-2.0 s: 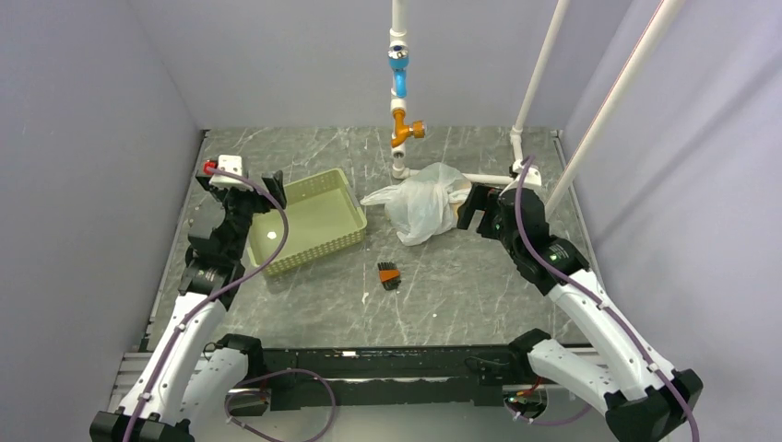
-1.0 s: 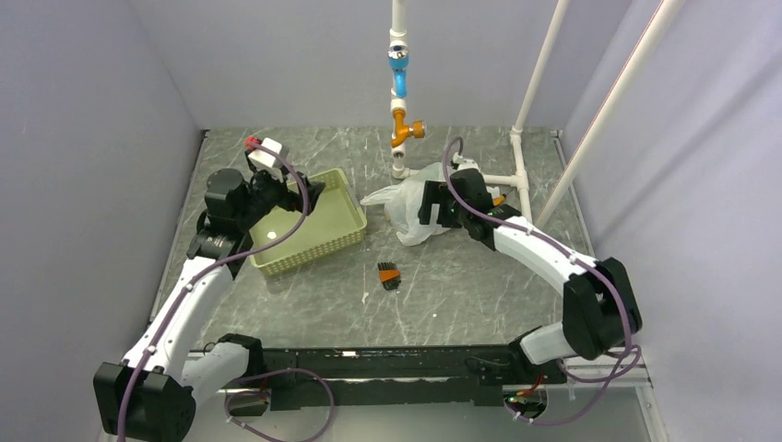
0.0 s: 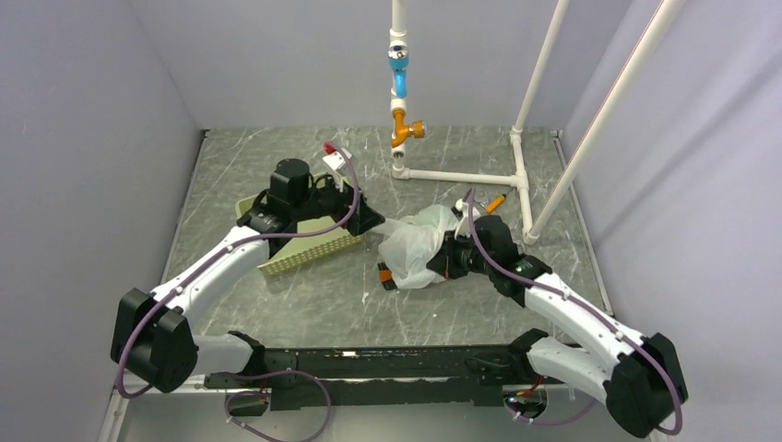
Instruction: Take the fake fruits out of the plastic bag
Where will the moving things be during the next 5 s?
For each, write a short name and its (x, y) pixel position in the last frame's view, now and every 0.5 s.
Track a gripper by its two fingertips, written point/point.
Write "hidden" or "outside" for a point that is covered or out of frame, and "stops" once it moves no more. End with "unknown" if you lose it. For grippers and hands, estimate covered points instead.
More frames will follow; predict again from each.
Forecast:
white plastic bag: (420, 247) (425, 264) (430, 268) (431, 269) (431, 268) (431, 267) (426, 270) (421, 273) stops
robot's left gripper: (366, 201)/(384, 219) (409, 247)/(420, 271) (414, 266)/(419, 277) (416, 273)/(416, 274) (416, 273)/(416, 273) (406, 274)/(406, 274) (375, 285)/(375, 285) (365, 275)/(391, 284) (396, 251)/(420, 266) (398, 263)/(402, 266) (371, 274)/(371, 274)
robot's right gripper: (427, 265)/(428, 265) (428, 288)/(435, 287) (456, 255)/(470, 256) (453, 241)/(473, 244) (449, 249)/(456, 250) (454, 246)/(454, 246) (450, 246)/(450, 246) (442, 252)/(442, 252) (440, 258)/(440, 258) (440, 260)/(441, 260) (458, 255)/(458, 255)

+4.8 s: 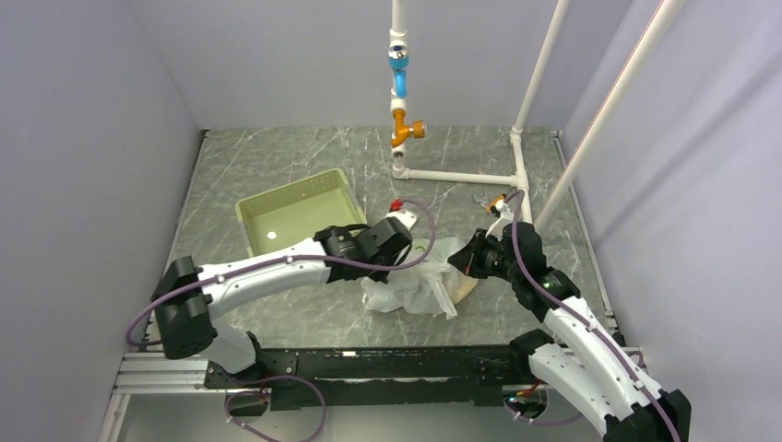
robot's left gripper: (382, 268)/(382, 268) (373, 264)/(394, 275) (407, 247)/(435, 269) (403, 264)/(422, 279) (399, 273)/(399, 273) (379, 280)/(379, 280) (382, 280)/(382, 280) (382, 277)/(382, 277) (382, 277)/(382, 277) (374, 279)/(374, 279) (365, 275)/(381, 280)
robot's right gripper: (450, 259)/(450, 259) (449, 258)/(449, 258) (443, 260)/(444, 260) (444, 260)/(444, 260) (443, 261)/(444, 261) (457, 253)/(458, 254) (423, 250)/(441, 240) (393, 286)/(410, 268) (411, 268)/(422, 261) (437, 251)/(437, 251) (437, 251)/(437, 251)

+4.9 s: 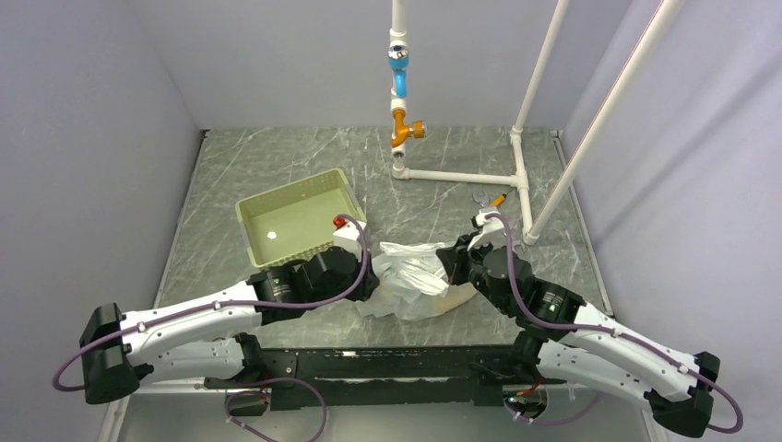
robot's left gripper: (368, 277)/(378, 280) (384, 253)/(411, 272) (398, 268)/(410, 278) (369, 264)/(370, 264) (363, 268)/(364, 268) (365, 270)/(365, 270) (364, 276)/(364, 276) (351, 266)/(375, 273) (385, 245)/(406, 276) (406, 259)/(418, 278) (374, 233)/(374, 233)
robot's right gripper: (438, 250)/(439, 249) (435, 251)/(436, 251) (442, 248)/(443, 248) (471, 243)/(472, 244) (435, 245)/(467, 238) (390, 258)/(420, 232) (377, 265)/(399, 239) (404, 236)/(405, 235) (414, 231)/(414, 230) (417, 234)/(418, 234) (439, 226)/(440, 226)

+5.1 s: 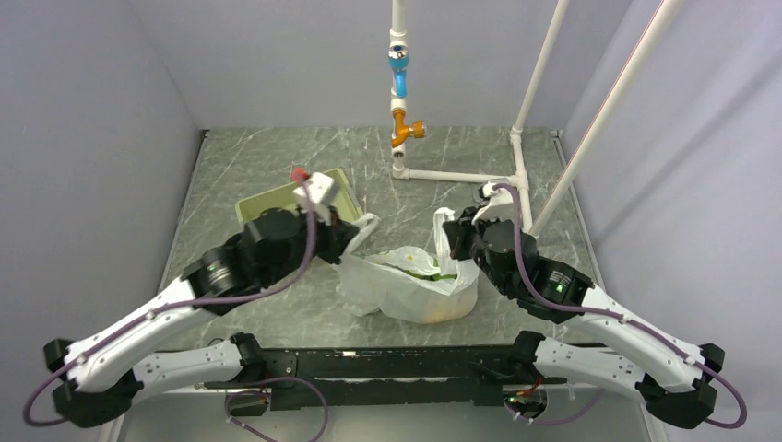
white plastic bag: (411, 278) (421, 241) (446, 214) (437, 240) (438, 249) (439, 249) (435, 240) (428, 224) (430, 226) (431, 230) (430, 236)
yellow-orange fake fruit: hidden (442, 295) hidden (450, 276) (451, 276) (451, 276) hidden hidden hidden hidden hidden
light green fake fruit: (446, 280) hidden (451, 204) hidden hidden (459, 256) hidden hidden hidden hidden hidden
dark green fake fruit: (425, 280) hidden (468, 217) (447, 252) hidden hidden hidden hidden hidden hidden hidden
robot's left gripper: (359, 228)/(359, 228) (375, 165)/(375, 165) (402, 170)/(402, 170) (368, 214)/(373, 215) (356, 220)/(377, 224) (361, 240)/(384, 244) (380, 234)/(385, 234) (389, 191)/(389, 191) (374, 207)/(386, 206) (351, 221)/(372, 224) (339, 259)/(359, 259)
robot's right gripper: (446, 222)/(447, 222) (510, 153)/(510, 153) (507, 202)/(508, 202) (456, 270)/(467, 267) (446, 246)/(475, 231) (427, 225)/(456, 217) (422, 263)/(434, 257) (410, 293)/(413, 292) (419, 284)/(426, 282) (395, 252)/(424, 240) (372, 260)/(387, 249)

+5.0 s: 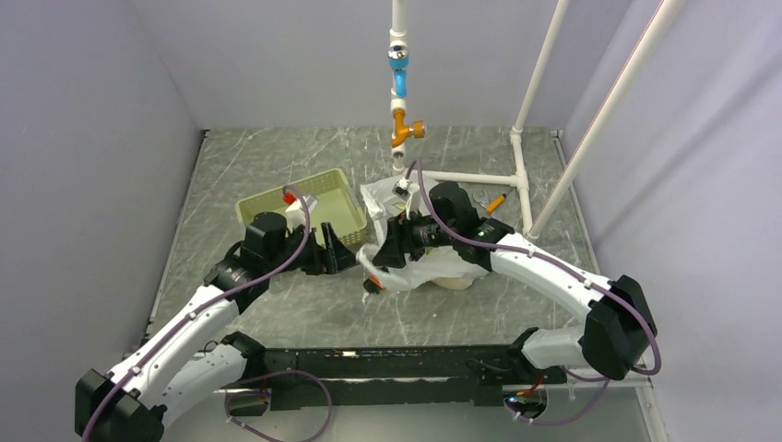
white plastic bag: (430, 237) (424, 254) (426, 254) (425, 254) (423, 255) (422, 257) (421, 256) (423, 246) (426, 226) (419, 232) (419, 244)
light green fake fruit: hidden hidden hidden hidden hidden hidden hidden (440, 231) (436, 219) (429, 231) (426, 241)
dark green fake fruit: hidden hidden hidden hidden hidden hidden hidden hidden (415, 219) (407, 238) (404, 244)
robot's left gripper: (340, 259)/(360, 259) (358, 259)/(376, 256) (372, 259)/(381, 258) (371, 257)/(371, 257) (369, 262)/(369, 262) (369, 261)/(369, 261) (369, 261)/(369, 261) (366, 265)/(366, 265) (375, 244)/(375, 244) (359, 263)/(369, 262) (359, 276)/(371, 280)
robot's right gripper: (373, 262)/(384, 252) (394, 305)/(402, 297) (400, 309)/(402, 307) (406, 306)/(409, 305) (401, 257)/(429, 246) (406, 255)/(440, 239) (429, 244)/(439, 240) (456, 223)/(457, 223) (461, 176)/(462, 176) (441, 236)/(444, 235) (432, 251)/(462, 242)

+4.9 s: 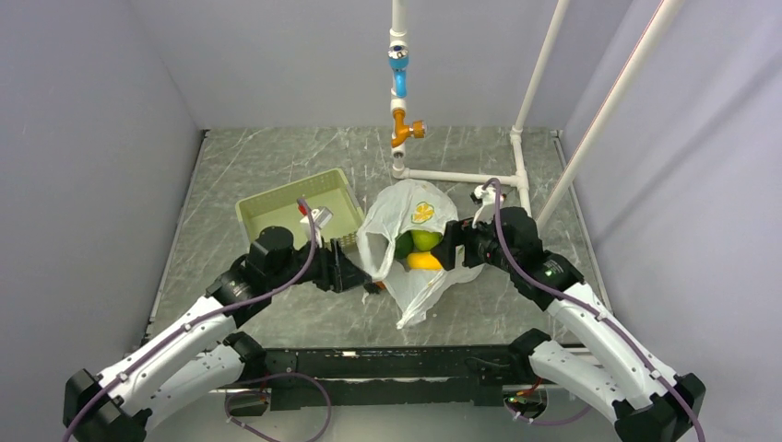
white plastic bag: (419, 244) (423, 244) (434, 260) (432, 260) (429, 261) (427, 261) (428, 264) (433, 266) stops
yellow-orange fake fruit: (424, 260) (424, 260) hidden (428, 263) (430, 263) (434, 263) (434, 266) (438, 269) (441, 271) (445, 271) hidden
robot's left gripper: (358, 273)/(371, 277) (395, 266)/(408, 273) (404, 272)/(419, 277) (419, 273)/(428, 277) (417, 255)/(431, 266) (447, 290)/(451, 294) (429, 279)/(431, 280) (433, 268)/(442, 273) (429, 261)/(441, 268) (433, 264)/(448, 274) (437, 266)/(456, 280)
robot's right gripper: (432, 250)/(461, 241) (432, 266)/(470, 266) (457, 306)/(463, 307) (444, 302)/(446, 303) (445, 283)/(447, 282) (450, 283)/(451, 283) (454, 298)/(455, 298) (456, 300)/(457, 300) (457, 304)/(458, 304) stops

